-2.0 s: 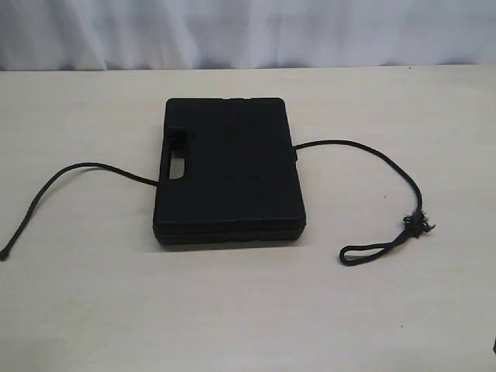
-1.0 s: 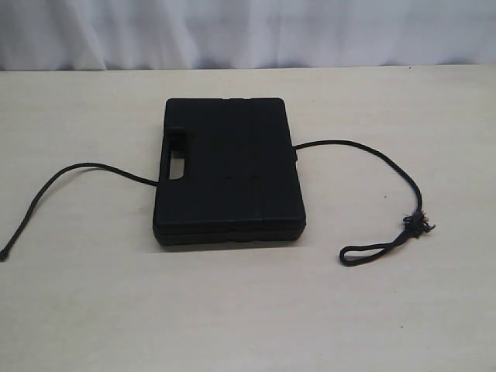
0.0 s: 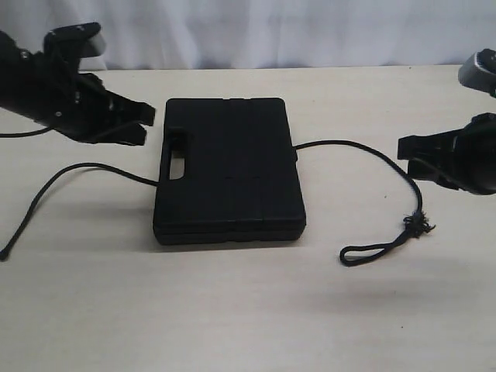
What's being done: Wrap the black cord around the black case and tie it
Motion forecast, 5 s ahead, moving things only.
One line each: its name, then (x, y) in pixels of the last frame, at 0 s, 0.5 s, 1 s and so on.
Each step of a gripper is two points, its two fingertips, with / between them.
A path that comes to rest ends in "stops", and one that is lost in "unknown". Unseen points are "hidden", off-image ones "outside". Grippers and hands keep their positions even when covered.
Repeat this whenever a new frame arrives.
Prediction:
black plastic case: (229, 170) (228, 171) (227, 172) (222, 163) (221, 150) (236, 151) (243, 151) (242, 145) (243, 133) (242, 128) (242, 129)
black cord with loop: (252, 167) (252, 167) (252, 167) (250, 168) (248, 169) (248, 170) (248, 170) (246, 169) (242, 165) stops
robot's left gripper: (142, 139)/(148, 140) (153, 156)/(179, 156) (159, 174)/(184, 170) (170, 163)/(181, 161) (185, 99)/(198, 91) (207, 98)/(219, 87) (221, 96)/(234, 86) (218, 88)/(230, 77) (216, 76)/(227, 63) (213, 72)/(224, 59) (214, 73)/(225, 60)
robot's right gripper: (411, 169)/(415, 169) (410, 168)/(414, 169) (411, 163)/(415, 164) (412, 159)/(416, 160) (254, 186)/(303, 137) (238, 203)/(282, 153) (214, 215)/(259, 162) (276, 190)/(324, 140) (177, 207)/(232, 170) (219, 192)/(268, 150) (233, 181)/(291, 136)

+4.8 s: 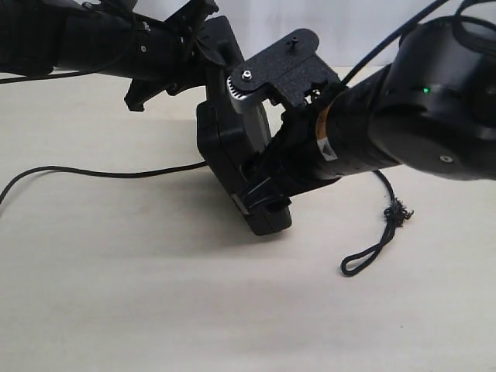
black plastic case: (242, 129) (242, 129) (242, 129) (239, 126) (240, 125) (245, 122) (243, 113) (240, 109) stops
robot's left gripper: (215, 73)/(226, 60) (214, 73)/(225, 59) (214, 73)/(225, 59) (211, 74)/(222, 62) (197, 58)/(223, 36) outside (159, 125)/(181, 153) (185, 120)/(209, 148) (182, 124)/(215, 166) (198, 115)/(243, 171) (197, 108)/(242, 163)
robot's right gripper: (250, 183)/(304, 145) (202, 151)/(262, 108) (195, 144)/(252, 107) (208, 139)/(255, 115) (219, 134)/(268, 115) (227, 108)/(282, 103) (248, 66)/(290, 86) (246, 69)/(288, 89) (248, 69)/(290, 89) (251, 75)/(287, 104) (245, 79)/(277, 114)

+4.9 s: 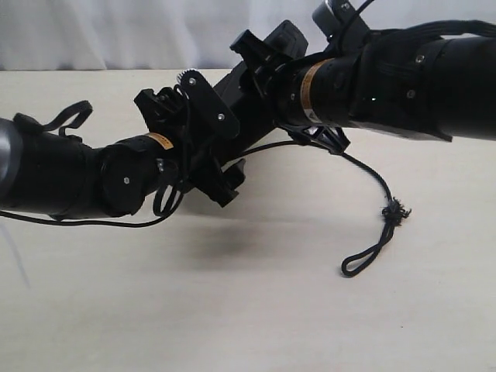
black plastic case: (240, 109) (241, 109) (243, 109) (245, 109) (253, 111) (263, 115) (265, 116) (278, 124) (287, 131) (281, 132) (281, 132)
black cord with loop: (236, 165) (236, 165) (236, 165) (236, 165) (236, 165) (236, 165) (223, 160) (212, 158) (208, 159) stops
robot's left gripper: (197, 110)/(242, 164) (215, 119)/(244, 159) (216, 119)/(246, 157) (217, 122)/(246, 161) (212, 131)/(248, 161) (219, 145)/(250, 178) (220, 146)/(250, 179) (228, 149)/(255, 186) (233, 163)/(268, 223) (221, 102)/(272, 155) (262, 52)/(314, 40)
robot's right gripper: (245, 78)/(277, 113) (244, 78)/(276, 114) (244, 65)/(282, 103) outside/(427, 18) (392, 76)/(421, 72) (401, 243)/(390, 213) (376, 206)/(376, 202) (308, 109)/(311, 109) (321, 112)/(323, 112) stops

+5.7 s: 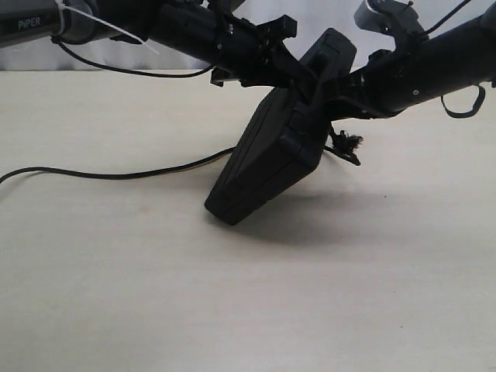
black plastic case: (281, 132) (280, 132) (300, 184) (295, 186) (295, 187) (294, 187) (290, 187) (286, 187) stops
robot's left gripper: (295, 83)/(308, 76) (304, 75)/(306, 74) (311, 73)/(312, 72) (312, 69)/(313, 68) (312, 70)/(313, 69) (287, 71)/(298, 67) (111, 115)/(144, 120) (23, 196)/(58, 176) (15, 194)/(34, 168) outside/(7, 161) (5, 205)/(7, 178)
robot's right gripper: (323, 111)/(326, 111) (322, 111)/(326, 111) (349, 101)/(391, 94) (354, 154)/(386, 124) (324, 165)/(352, 143) (327, 146)/(332, 142) (322, 146)/(328, 143) (319, 147)/(324, 145) stops

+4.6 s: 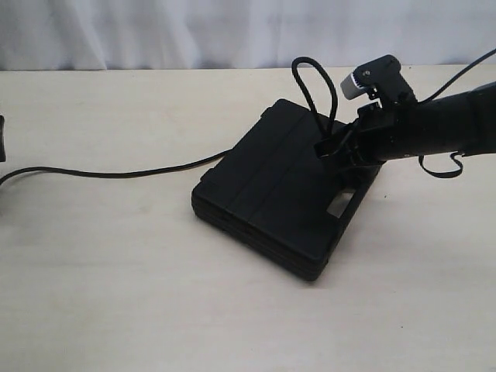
black plastic case: (285, 187) (285, 187) (285, 187) (285, 187) (280, 188) (274, 189) (270, 189) (265, 190) (260, 190) stops
black cord with loop: (211, 157) (211, 157) (211, 157) (211, 153) (225, 145) (241, 137) (251, 131) (257, 126) (262, 125) (267, 131) (267, 135)
robot's left gripper: outside/(2, 161) (7, 197)/(7, 169) outside (17, 165)/(18, 160) (71, 53)/(73, 53) (183, 115)/(182, 117) (195, 90)/(195, 93) (212, 78)/(211, 80) (235, 82)/(235, 84) (268, 106)/(267, 108) (266, 124)/(266, 126)
robot's right gripper: (317, 150)/(322, 147) (317, 150)/(322, 147) (317, 150)/(322, 147) (317, 150)/(322, 147) (317, 150)/(322, 147) (299, 156)/(303, 152) (297, 152)/(303, 150) (293, 151)/(297, 153) (286, 149)/(289, 151) (285, 149)/(288, 151) (282, 147)/(285, 149)

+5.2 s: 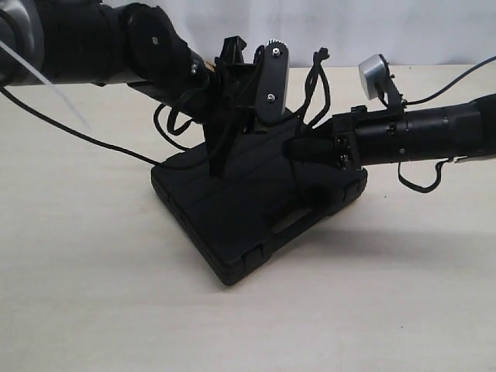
black cord with loop: (267, 136) (267, 140) (271, 139) (272, 135) (274, 135) (270, 124) (272, 122) (266, 118) (253, 113) (243, 110) (241, 108)
robot's left gripper: (266, 127)/(266, 130) (267, 150)/(267, 152) (293, 124)/(293, 126) (293, 123)/(294, 125) (293, 109)/(296, 136) (297, 76)/(303, 117) (293, 67)/(302, 104) (316, 86)/(317, 88) (299, 28)/(300, 30) outside outside
robot's right gripper: (282, 147)/(285, 149) (284, 172)/(287, 172) (288, 177)/(308, 181) (344, 62)/(367, 75) (322, 92)/(324, 92) (327, 60)/(329, 62) (329, 53)/(331, 54) (329, 53)/(331, 55) (359, 56)/(386, 78) (339, 184)/(379, 194) (320, 222)/(362, 227)

